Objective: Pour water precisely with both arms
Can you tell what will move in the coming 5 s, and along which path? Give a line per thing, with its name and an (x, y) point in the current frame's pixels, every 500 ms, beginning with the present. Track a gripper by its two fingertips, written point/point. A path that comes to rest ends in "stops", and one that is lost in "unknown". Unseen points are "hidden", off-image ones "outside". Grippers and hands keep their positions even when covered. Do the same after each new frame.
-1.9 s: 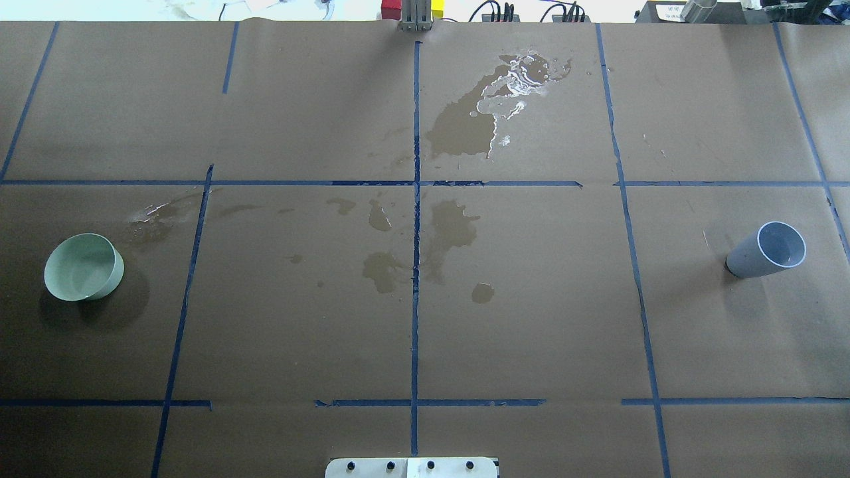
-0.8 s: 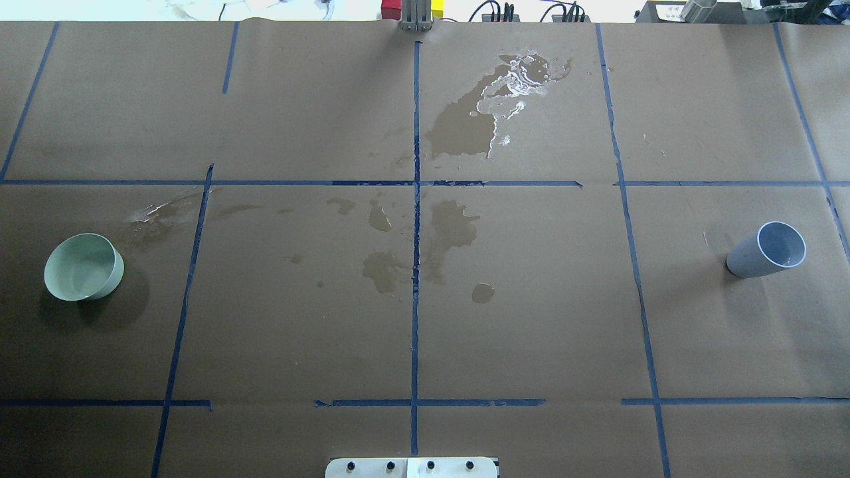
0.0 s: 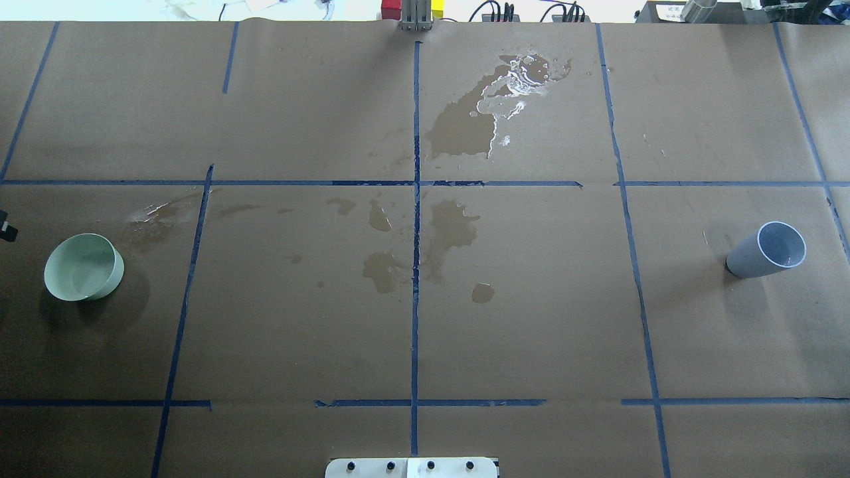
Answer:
pale green bowl: (84, 267) (84, 267) (84, 267) (81, 268) (98, 259) (187, 226) (325, 225) (410, 241) (420, 247) stops
robot's left gripper: outside/(16, 237) (14, 262)/(63, 259) (26, 279)/(73, 277) (43, 282)/(73, 282) (81, 272)/(83, 272) (167, 235)/(168, 235) (315, 234)/(317, 233) (393, 251)/(394, 251) (393, 257)/(402, 257) (374, 226)/(414, 224) (352, 205)/(400, 198)
robot's right gripper: outside outside outside outside outside outside outside (849, 214)/outside (848, 213)/outside (833, 206)/outside (809, 219)/(849, 207)

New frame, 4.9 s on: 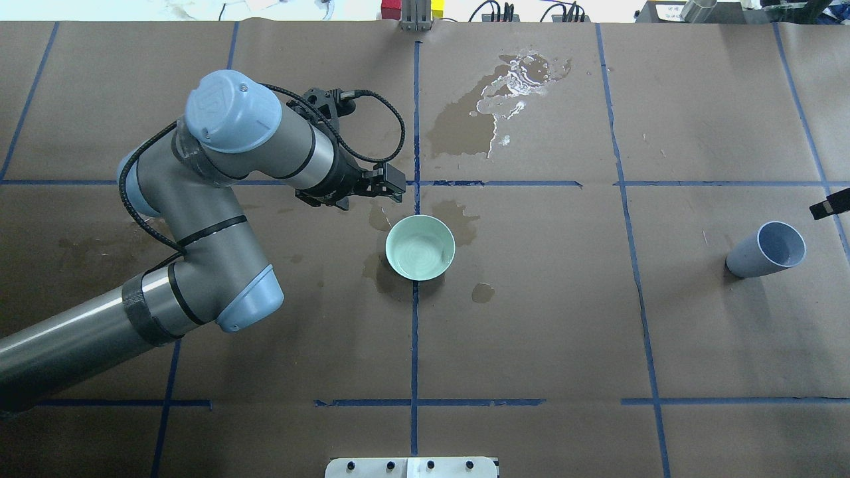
robot's left gripper: (354, 206)/(403, 199) (346, 205)/(394, 196) (337, 209)/(385, 199) stops
robot's right gripper: (811, 214)/outside (774, 247)/(816, 231) (780, 239)/(824, 227) (780, 228)/(828, 222) (766, 248)/(818, 242) (761, 265)/(814, 259) (753, 265)/(805, 262) (743, 265)/(795, 262) (731, 263)/(783, 260) (739, 265)/(790, 262) (722, 259)/(772, 255)

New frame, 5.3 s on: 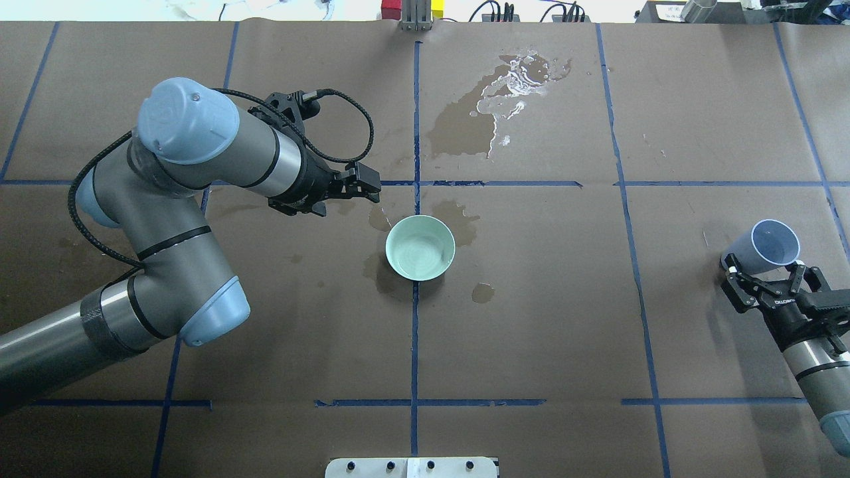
tall blue cup: (761, 247) (769, 244) (757, 232) (746, 220) (686, 186) (601, 176) (526, 198) (500, 208) (486, 211) (477, 213) (473, 215)
robot's right gripper: (727, 256)/(777, 252) (732, 246)/(782, 242) (722, 236)/(770, 233) (714, 218)/(756, 214) (652, 184)/(693, 175) (570, 175)/(611, 161) (498, 201)/(537, 182) (476, 212)/(512, 189) (465, 213)/(498, 185) (465, 216)/(491, 185) (465, 218)/(486, 186)

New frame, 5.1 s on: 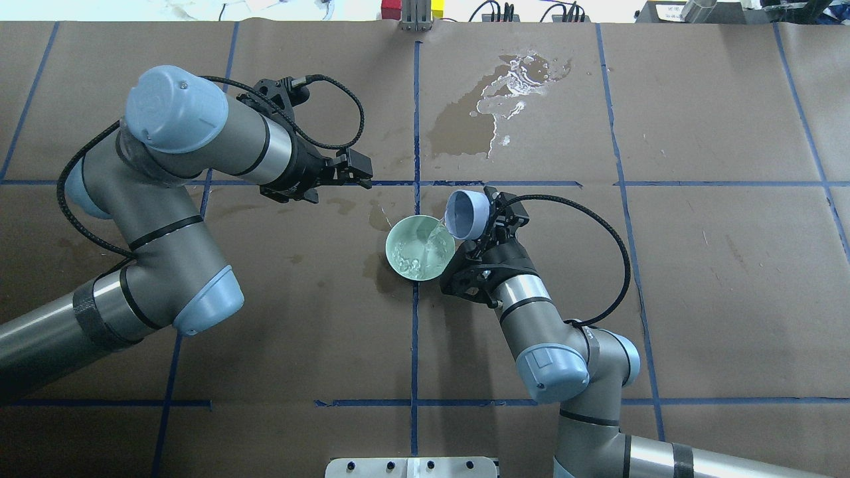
tall blue cup: (473, 215) (470, 215) (487, 216) (575, 219) (666, 222) (758, 225) (760, 221) (755, 216) stops
robot's right gripper: (465, 218)/(485, 186) (459, 218)/(483, 186) (466, 217)/(503, 191) (540, 221)/(582, 201) (678, 234)/(721, 217) (724, 225)/(767, 213) (720, 217)/(761, 210) (717, 206)/(755, 203) (717, 212)/(754, 208) (716, 215)/(759, 210) (721, 217)/(766, 212)

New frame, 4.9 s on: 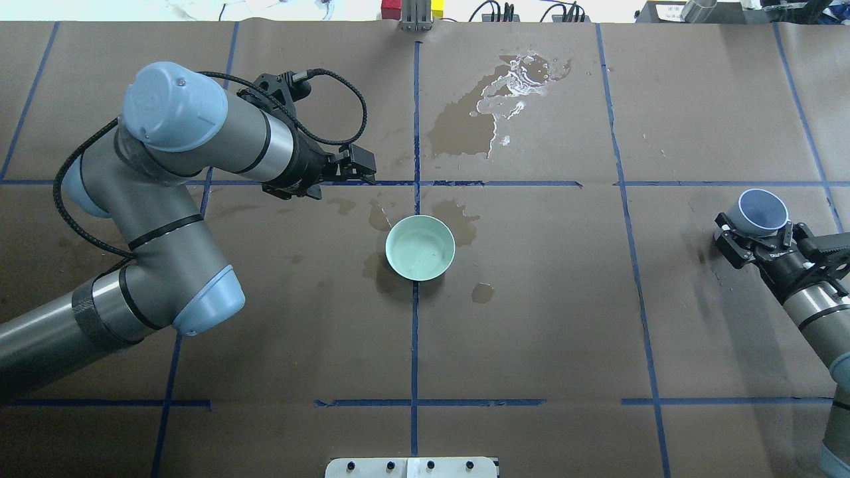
pale green bowl: (420, 247) (420, 247) (420, 247) (420, 247) (420, 247) (420, 247) (420, 247) (420, 247) (413, 231) (352, 185) (223, 188)
robot's left gripper: (325, 194)/(374, 180) (326, 194)/(375, 179) (329, 194)/(377, 178) (330, 197)/(378, 181) (340, 225)/(387, 211) (353, 250)/(402, 238) (365, 262)/(408, 251) (380, 261)/(401, 255) (385, 247)/(387, 246) (327, 195)/(329, 195) (208, 190)/(210, 190)
robot's right gripper: (719, 216)/(764, 211) (740, 223)/(784, 217) (756, 225)/(800, 218) (774, 214)/(817, 206) (796, 158)/(840, 154) (818, 113)/outside outside outside outside outside outside

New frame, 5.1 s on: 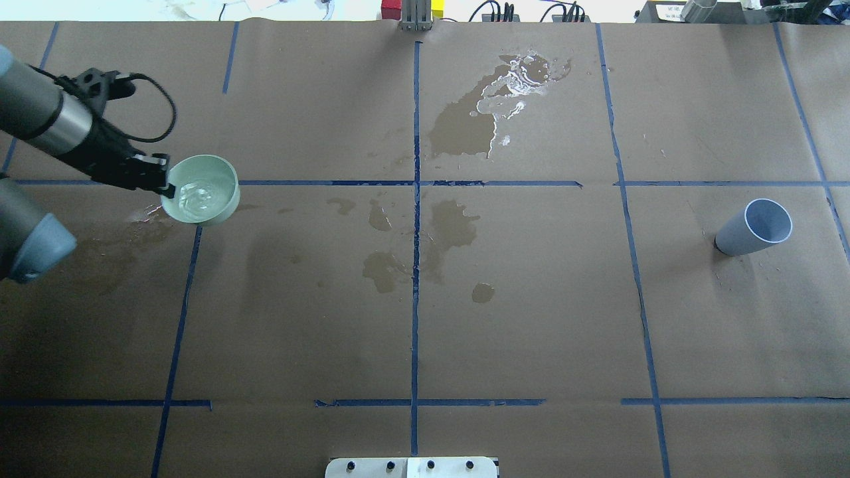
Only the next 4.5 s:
pale green bowl: (201, 190) (92, 230) (67, 250) stops
robot's left gripper: (187, 194)/(189, 194) (80, 230)/(81, 230) (50, 250)/(51, 250) (50, 243)/(55, 243) outside/(20, 186) outside outside outside outside outside

